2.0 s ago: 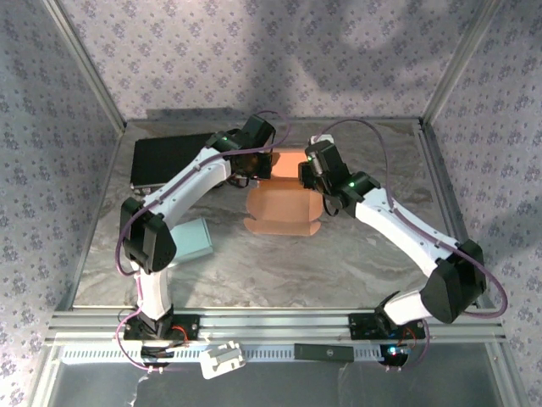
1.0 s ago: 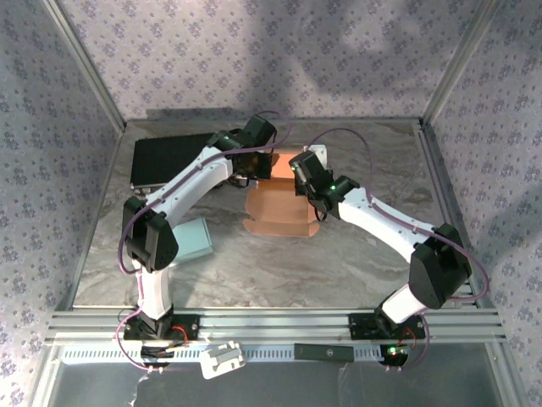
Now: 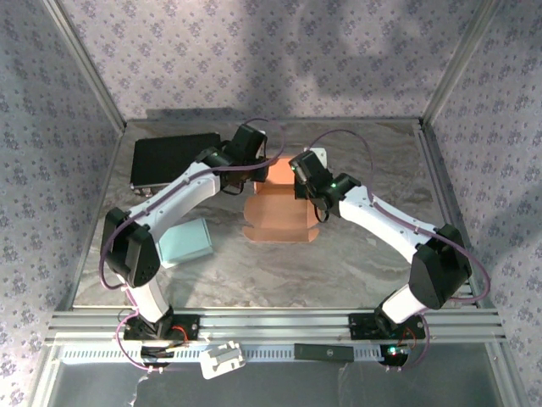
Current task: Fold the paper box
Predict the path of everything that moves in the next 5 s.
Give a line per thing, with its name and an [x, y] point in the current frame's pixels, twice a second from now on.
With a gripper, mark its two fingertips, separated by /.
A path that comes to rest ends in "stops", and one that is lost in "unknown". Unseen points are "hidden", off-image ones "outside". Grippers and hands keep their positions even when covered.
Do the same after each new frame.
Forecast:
orange paper box: [281, 200] [281, 200] [280, 199] [279, 197] [278, 195] [278, 196] [280, 194] [281, 191] [282, 190] [284, 189] [286, 192]
robot's left gripper: [253, 167]/[262, 168] [255, 165]/[256, 165] [241, 170]/[265, 173] [244, 170]/[258, 173] [255, 174]/[256, 175] [245, 171]/[262, 175] [244, 165]/[263, 167] [227, 199]/[242, 195] [230, 205]/[248, 200] [244, 210]/[261, 205] [255, 208]/[260, 207]
robot's right gripper: [308, 182]/[309, 182] [306, 183]/[308, 183] [307, 183]/[308, 183] [306, 184]/[307, 184] [305, 184]/[306, 184] [306, 185]/[307, 185] [307, 187]/[308, 187] [310, 189]/[311, 189] [307, 193]/[308, 194] [307, 198]/[307, 199] [307, 204]/[307, 205]

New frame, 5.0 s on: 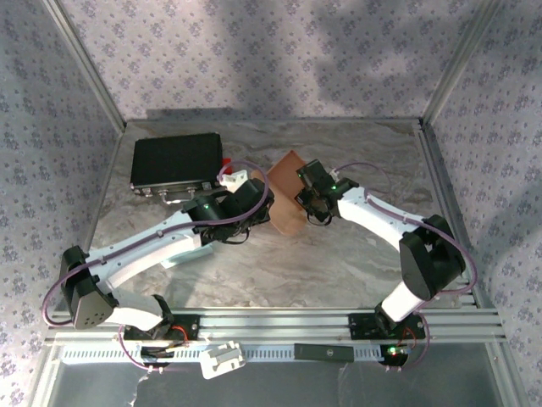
orange paper box: [286, 192] [286, 192] [271, 192] [268, 205] [280, 227] [282, 229] [282, 226] stops
robot's left gripper: [255, 208]/[260, 207] [253, 207]/[253, 207] [249, 189]/[249, 189] [256, 181]/[256, 181] [276, 201]/[276, 201] [288, 198]/[288, 198] [294, 188]/[296, 198] [275, 165]/[289, 182] [224, 213]/[242, 221] [240, 212]/[252, 217] [241, 219]/[254, 224]
robot's right gripper: [307, 204]/[307, 204] [307, 203]/[308, 204] [302, 191]/[318, 207] [333, 186]/[349, 196] [338, 193]/[354, 203] [336, 196]/[352, 206] [333, 199]/[349, 207] [319, 199]/[336, 200] [311, 193]/[326, 186] [305, 204]/[315, 199] [304, 202]/[308, 200]

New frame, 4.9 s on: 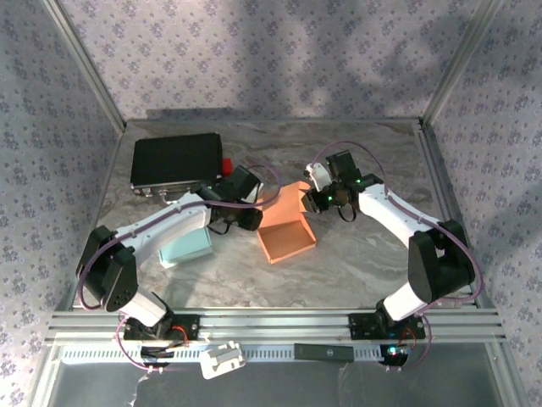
orange paper box: [282, 223] [281, 219] [279, 208] [276, 204] [274, 205] [274, 206] [274, 206] [271, 201] [268, 192] [266, 180] [267, 183]
robot's left gripper: [242, 215]/[255, 220] [239, 221]/[250, 224] [245, 209]/[249, 210] [221, 186]/[234, 188] [242, 184]/[251, 187] [239, 190]/[246, 192] [239, 191]/[245, 192] [243, 192]/[243, 192] [242, 184]/[243, 184] [242, 169]/[243, 169] [244, 175]/[244, 175]
robot's right gripper: [303, 203]/[309, 200] [307, 200]/[307, 200] [308, 196]/[308, 196] [307, 196]/[307, 196] [303, 195]/[303, 195] [303, 195]/[303, 194] [303, 195]/[303, 195] [296, 193]/[296, 193] [292, 182]/[293, 182] [288, 169]/[288, 169] [289, 172]/[289, 172]

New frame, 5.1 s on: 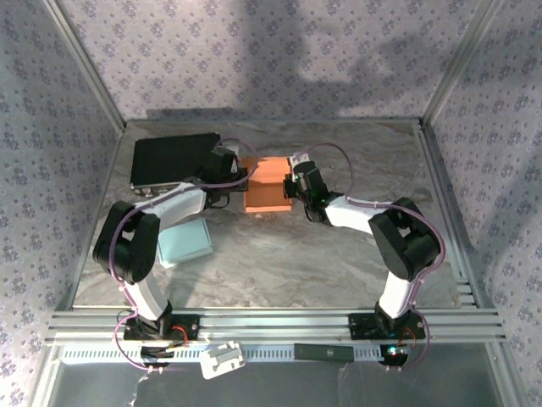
orange paper box: [268, 185] [277, 200] [280, 212] [279, 214] [284, 220] [284, 220] [284, 220] [284, 220] [285, 219] [288, 217] [293, 218]
robot's left gripper: [245, 177]/[245, 177] [253, 194]/[253, 194] [256, 207]/[256, 207] [258, 211]/[258, 211] [260, 216]/[260, 216] [259, 217]/[259, 217] [259, 218]/[259, 218] [259, 219]/[259, 219] [252, 223]/[264, 224] [236, 222]/[252, 221] [242, 230]/[258, 230]
robot's right gripper: [289, 175]/[290, 175] [297, 188]/[297, 188] [300, 203]/[300, 203] [301, 206]/[302, 206] [301, 212]/[314, 209] [305, 225]/[319, 224] [286, 220]/[295, 231] [283, 212]/[285, 222] [282, 216]/[282, 217] [291, 222]/[291, 223] [300, 230]/[300, 230]

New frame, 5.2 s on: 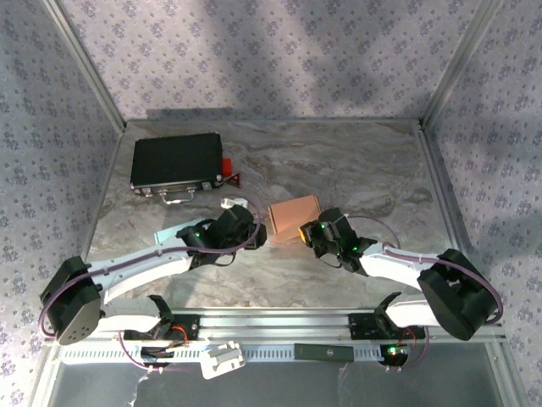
orange paper box: [296, 219] [297, 220] [299, 222] [298, 222] [298, 222] [295, 221] [293, 219] [289, 220] [283, 223] [280, 223] [278, 223]
robot's left gripper: [247, 232]/[262, 231] [248, 222]/[263, 219] [254, 223]/[267, 219] [261, 220]/[272, 215] [269, 220]/[274, 218] [265, 221]/[269, 219] [260, 223]/[268, 219] [245, 216]/[259, 209] [252, 228]/[257, 208] [256, 237]/[257, 212] [254, 233]/[255, 218]
robot's right gripper: [301, 230]/[301, 231] [311, 219]/[322, 233] [327, 201]/[345, 210] [318, 205]/[334, 213] [314, 210]/[328, 219] [308, 211]/[319, 221] [302, 209]/[308, 217] [303, 210]/[307, 219] [295, 214]/[298, 226] [294, 216]/[296, 228] [293, 220]/[295, 233]

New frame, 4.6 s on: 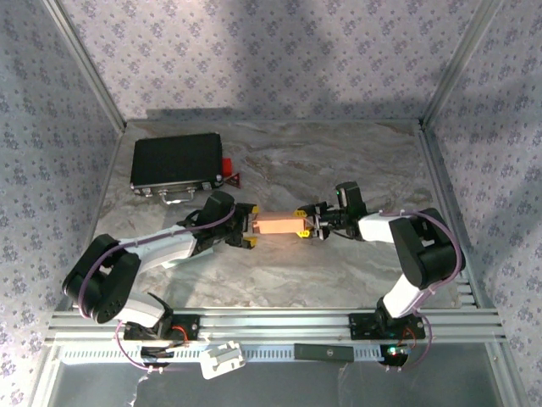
orange paper box: [280, 223] [277, 224] [274, 224] [271, 224] [271, 223] [274, 224] [276, 223] [276, 222] [275, 222] [274, 220] [270, 217]
robot's left gripper: [256, 237]/[257, 213] [253, 233]/[253, 218] [243, 239]/[244, 217] [245, 226]/[246, 205] [231, 239]/[238, 217] [243, 242]/[251, 230] [241, 238]/[257, 218] [247, 208]/[261, 204] [251, 208]/[261, 207] [250, 207]/[257, 206] [245, 204]/[249, 202]
robot's right gripper: [294, 217]/[295, 229] [293, 220]/[295, 235] [296, 220]/[299, 239] [296, 214]/[298, 232] [301, 224]/[307, 243] [293, 225]/[299, 243] [308, 215]/[316, 232] [297, 224]/[307, 239] [293, 223]/[303, 237] [290, 220]/[299, 233] [285, 217]/[294, 230]

